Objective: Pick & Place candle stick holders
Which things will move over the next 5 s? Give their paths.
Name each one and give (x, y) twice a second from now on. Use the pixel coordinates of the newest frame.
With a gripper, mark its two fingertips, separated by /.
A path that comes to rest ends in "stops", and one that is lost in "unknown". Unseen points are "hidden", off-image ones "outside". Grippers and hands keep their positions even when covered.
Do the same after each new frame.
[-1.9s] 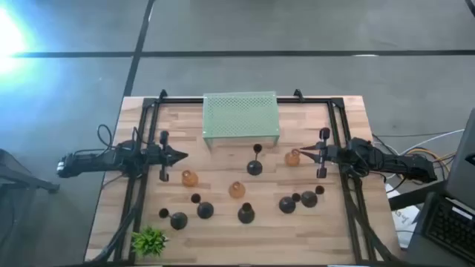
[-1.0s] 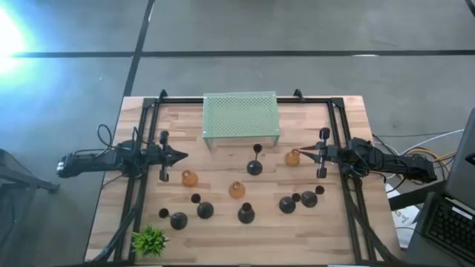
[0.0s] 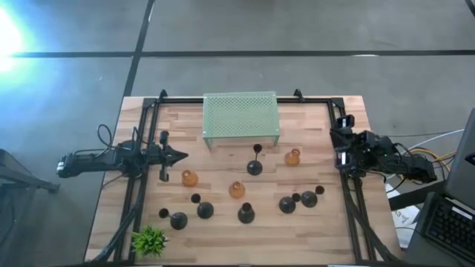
black candlestick holder: (255, 161) (255, 161) (255, 161) (255, 161) (255, 161) (256, 159) (260, 145) (261, 116) (261, 86) (262, 81) (264, 83)
robot's left gripper: (188, 157)/(188, 157) (188, 157)/(188, 157) (188, 156)/(188, 156) (188, 155)/(188, 155) (187, 153)/(187, 154) (186, 152)/(186, 153) (184, 150)/(184, 151) (184, 146)/(184, 147) stops
robot's right gripper: (330, 131)/(329, 129) (307, 132)/(307, 130) (281, 143)/(281, 140) (268, 153)/(268, 149) (258, 156)/(257, 150) (253, 155)/(253, 154) (258, 138)/(258, 138) (253, 87)/(253, 87) (259, 69)/(259, 69) stops

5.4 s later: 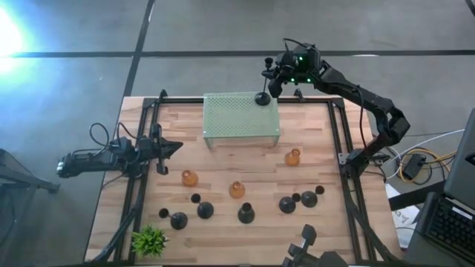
robot's left gripper: (185, 145)/(185, 146) (185, 145)/(185, 146) (185, 145)/(185, 146) (185, 145)/(185, 146) (185, 145)/(185, 146) (185, 145)/(185, 146) (185, 145)/(185, 146) (180, 173)/(180, 174) (187, 178)/(187, 178) (194, 185)/(190, 191) (201, 196)/(196, 202)
robot's right gripper: (263, 73)/(263, 73) (267, 72)/(267, 71) (265, 73)/(265, 73) (265, 74)/(265, 73) (267, 79)/(270, 74) (284, 87)/(287, 81) (294, 122)/(295, 117) (291, 144)/(290, 141) (286, 140)/(286, 137) stops

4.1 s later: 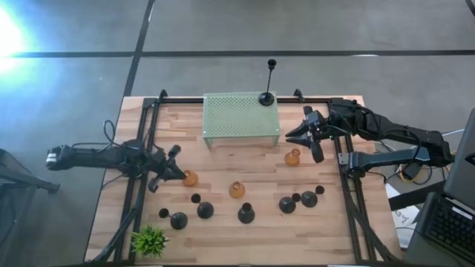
black candlestick holder: (202, 206) (202, 206) (202, 206) (202, 206) (206, 196) (211, 185) (218, 158) (224, 113) (234, 92) (237, 86) (238, 84)
robot's left gripper: (188, 179)/(188, 181) (195, 187)/(191, 193) (202, 197)/(197, 203) (204, 202)/(199, 208) (200, 207)/(199, 207) (211, 193)/(210, 194) (218, 158)/(218, 159) (220, 102)/(221, 102) (235, 83)/(236, 83) (237, 77)/(238, 77) (238, 74)/(239, 75)
robot's right gripper: (286, 140)/(286, 137) (287, 139)/(286, 137) (287, 139)/(287, 137) (287, 139)/(287, 137) (287, 139)/(287, 137) (291, 134)/(291, 131) (296, 134)/(297, 132) (297, 132)/(298, 130) stops

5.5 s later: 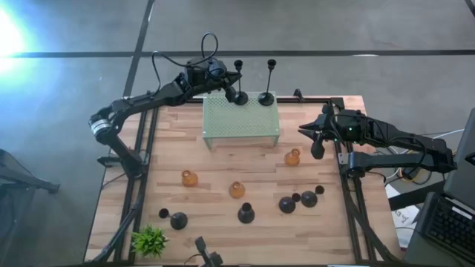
robot's left gripper: (239, 75)/(240, 75) (239, 75)/(240, 77) (238, 74)/(240, 77) (232, 75)/(235, 81) (211, 94)/(213, 101) (194, 138)/(194, 145) (172, 185)/(172, 192) (158, 204)/(158, 212) (159, 206)/(157, 214) (166, 213)/(162, 220) (169, 215)/(164, 223)

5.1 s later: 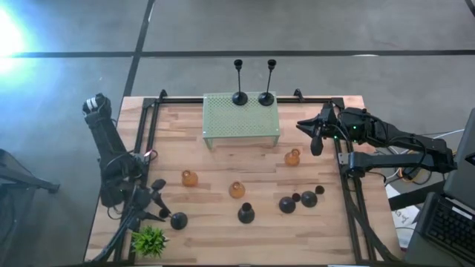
black candlestick holder: (174, 218) (174, 218) (178, 191) (182, 163) (186, 135) (193, 102) (206, 85) (211, 82) stops
robot's left gripper: (169, 215)/(164, 223) (172, 212)/(168, 219) (172, 210)/(172, 211) (171, 185)/(171, 186) (176, 127)/(177, 128) (187, 95)/(187, 96) (205, 72)/(205, 73) (209, 70)/(209, 71) stops

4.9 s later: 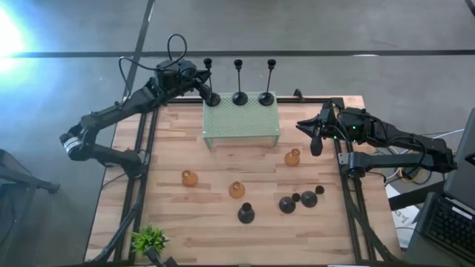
robot's left gripper: (208, 72)/(210, 73) (208, 72)/(211, 75) (201, 75)/(206, 80) (185, 91)/(189, 97) (197, 133)/(196, 140) (199, 175)/(194, 184) (213, 194)/(207, 202) (219, 201)/(213, 209) (217, 198)/(211, 205) (209, 176)/(205, 185) (204, 157)/(203, 166)
robot's right gripper: (296, 126)/(297, 124) (296, 126)/(297, 124) (296, 126)/(297, 124) (296, 126)/(297, 124) (295, 129)/(296, 127) (295, 129)/(296, 127) (295, 129)/(296, 127) (295, 129)/(296, 127) (299, 136)/(299, 134) (297, 153)/(297, 153) (301, 171)/(301, 171)

